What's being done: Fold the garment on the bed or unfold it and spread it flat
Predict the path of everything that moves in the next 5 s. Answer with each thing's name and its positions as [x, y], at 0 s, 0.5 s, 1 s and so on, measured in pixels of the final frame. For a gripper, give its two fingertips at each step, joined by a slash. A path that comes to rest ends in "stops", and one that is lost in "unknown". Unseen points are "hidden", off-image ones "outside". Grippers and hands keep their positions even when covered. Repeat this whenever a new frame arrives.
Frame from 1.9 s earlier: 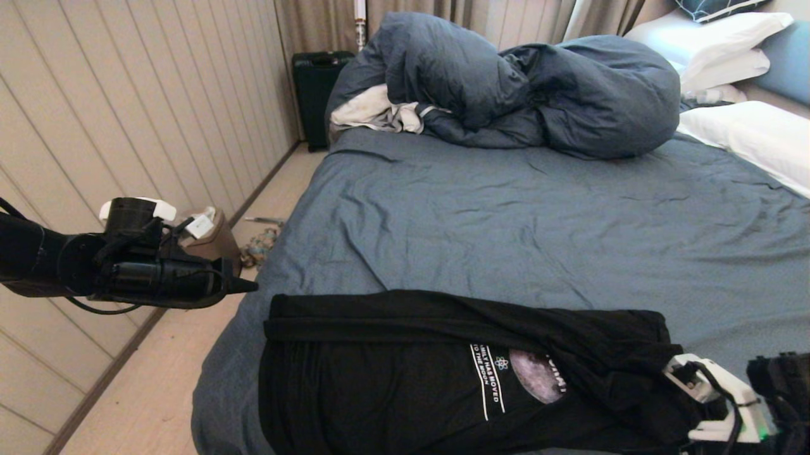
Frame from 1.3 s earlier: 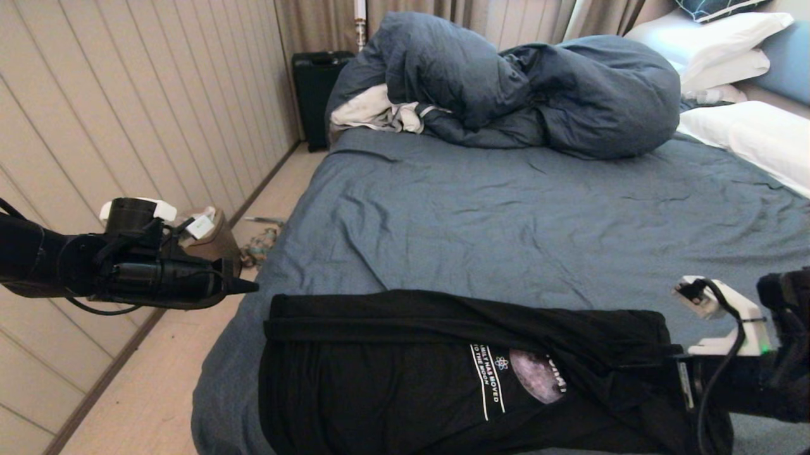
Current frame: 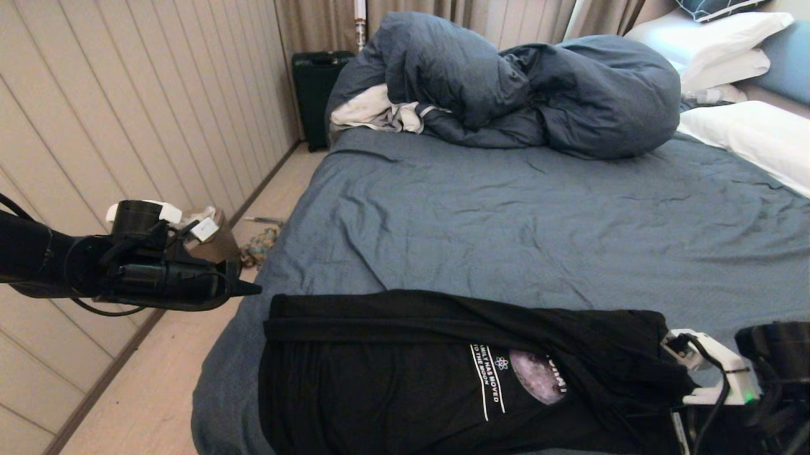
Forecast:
robot's left gripper: [264, 290]/[264, 289] [264, 290]/[264, 290] [262, 292]/[263, 292] [229, 334]/[230, 333] [210, 432]/[211, 432] outside [240, 448]/[278, 449] [247, 442]/[292, 451] [256, 442]/outside [273, 438]/[324, 449] [260, 412]/[307, 430]
robot's right gripper: [634, 418]/[635, 417] [643, 416]/[645, 415] [619, 359]/[620, 359] [618, 307]/[619, 308] [655, 303]/[657, 305] [652, 289]/[654, 290] [653, 266]/[656, 267] [665, 240]/[667, 241] [667, 218]/[670, 219] [679, 201]/[682, 202] [675, 211]/[678, 212]

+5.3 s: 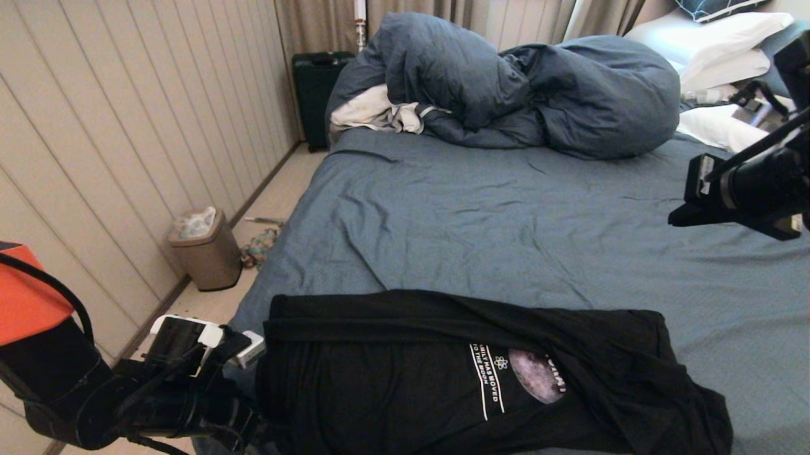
robot's left gripper: [249, 393]/[290, 420] [260, 410]/[304, 437] [274, 415]/[319, 444] [282, 427]/[304, 442] [289, 436]/[290, 437] [302, 370]/[303, 370] [302, 317]/[303, 317] [272, 364]/[273, 364] [260, 399]/[281, 403] [268, 405]/[305, 414] [275, 416]/[320, 429]
robot's right gripper: [673, 218]/[676, 219] [663, 220]/[665, 220] [666, 221]/[669, 222] [665, 221]/[668, 222] [653, 219]/[656, 220] [645, 217]/[647, 218] [635, 214]/[637, 215] [632, 225]/[634, 226] [666, 234]/[668, 235] [661, 230]/[663, 231] [660, 224]/[662, 225]

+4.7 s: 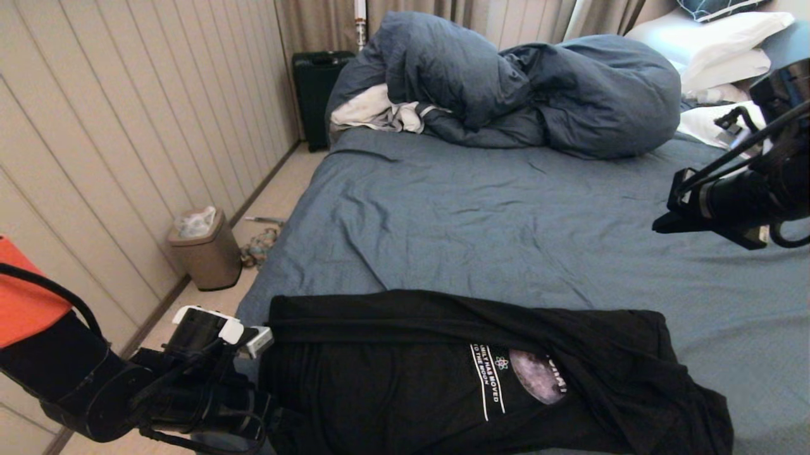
black printed T-shirt: [483, 377] [483, 377] [483, 377] [485, 377] [486, 377] [489, 375] [493, 374] [498, 372] stops
robot's left gripper: [269, 407]/[310, 417] [283, 415]/[330, 427] [298, 410]/[325, 416] [308, 414]/[309, 414] [300, 387]/[302, 387] [300, 356]/[302, 357] [318, 338]/[320, 338] [335, 306]/[336, 307] [326, 299]/[351, 299] [288, 297]/[327, 294] [258, 322]/[296, 320]
robot's right gripper: [660, 225]/[662, 226] [655, 224]/[657, 225] [654, 224]/[656, 225] [649, 224]/[652, 225] [651, 219]/[653, 220] [632, 219]/[634, 220] [617, 223]/[619, 224] [594, 236]/[596, 237] [584, 251]/[586, 252] [581, 259]/[582, 260] [583, 263]/[584, 264]

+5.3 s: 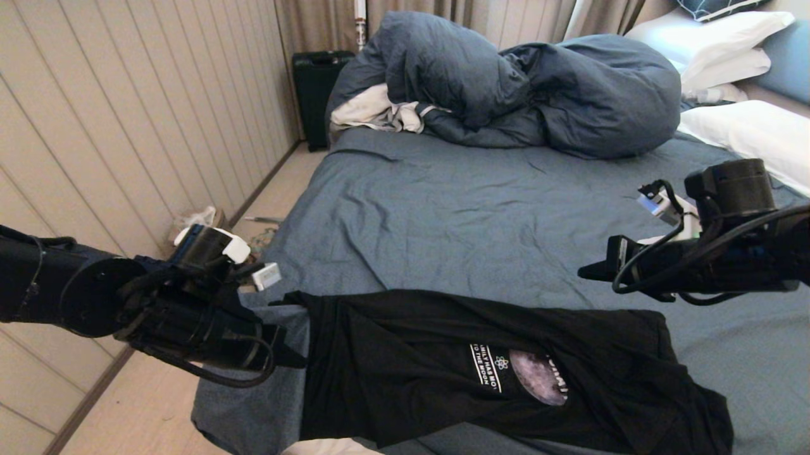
robot's left gripper: [287, 358]/[307, 360] [328, 370]/[329, 370] [327, 373]/[328, 374] [322, 379]/[323, 379] [321, 385]/[344, 393] [318, 384]/[360, 398] [329, 389]/[361, 401] [342, 407]/[343, 407] [336, 418]/[337, 419] [305, 441]/[306, 442] [298, 415]/[300, 415]
robot's right gripper: [585, 270]/[586, 271] [586, 275]/[587, 276] [589, 276]/[590, 276] [588, 276]/[590, 277] [588, 277]/[589, 278] [587, 281]/[589, 281] [586, 282]/[587, 283] [585, 283]/[587, 283] [583, 286]/[584, 287] [581, 285]/[582, 286] [576, 287]/[577, 288]

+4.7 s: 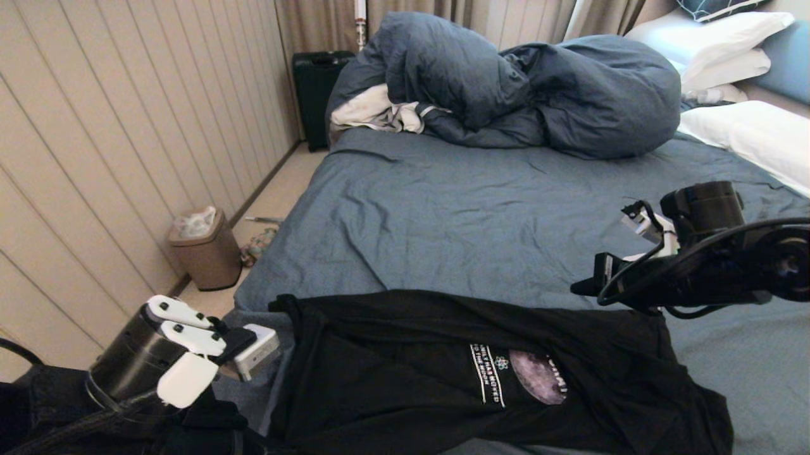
black printed T-shirt: [489, 375] [492, 373] [487, 368] [490, 359] [492, 351] [495, 355] stops
robot's left gripper: [296, 446]/[297, 447] [308, 395]/[309, 395] [315, 321]/[316, 322] [320, 268]/[321, 268] [323, 249]/[324, 249] [326, 273]/[327, 273] [329, 294]/[330, 294] [318, 288]/[343, 290] [254, 304]/[300, 304] [217, 369]/[249, 367] [241, 379]/[242, 379]
robot's right gripper: [580, 286]/[581, 287] [575, 289]/[577, 289] [573, 292]/[575, 292] [573, 293]/[574, 294] [572, 296]/[573, 296] [571, 297]/[572, 298] [570, 299]/[572, 300] [570, 300]/[571, 301] [569, 300]/[570, 301] [531, 279]/[533, 280] [480, 256]/[481, 256]

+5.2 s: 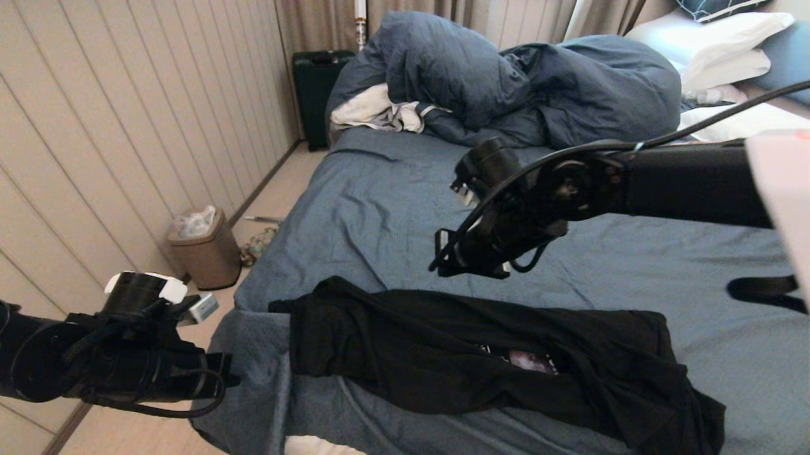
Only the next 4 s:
robot's left gripper: [242, 379]/[243, 379] [226, 356]/[227, 355] [222, 357]/[228, 356] [227, 362]/[261, 357] [233, 367]/[264, 363] [254, 379]/[255, 379] [232, 435]/[233, 436] [236, 357]/[242, 357] [231, 312]/[265, 313]
robot's right gripper: [449, 269]/[451, 269] [387, 299]/[388, 299] [371, 304]/[373, 304] [372, 308]/[374, 308] [371, 311]/[373, 311] [377, 308]/[379, 308] [383, 304]/[384, 305] stops

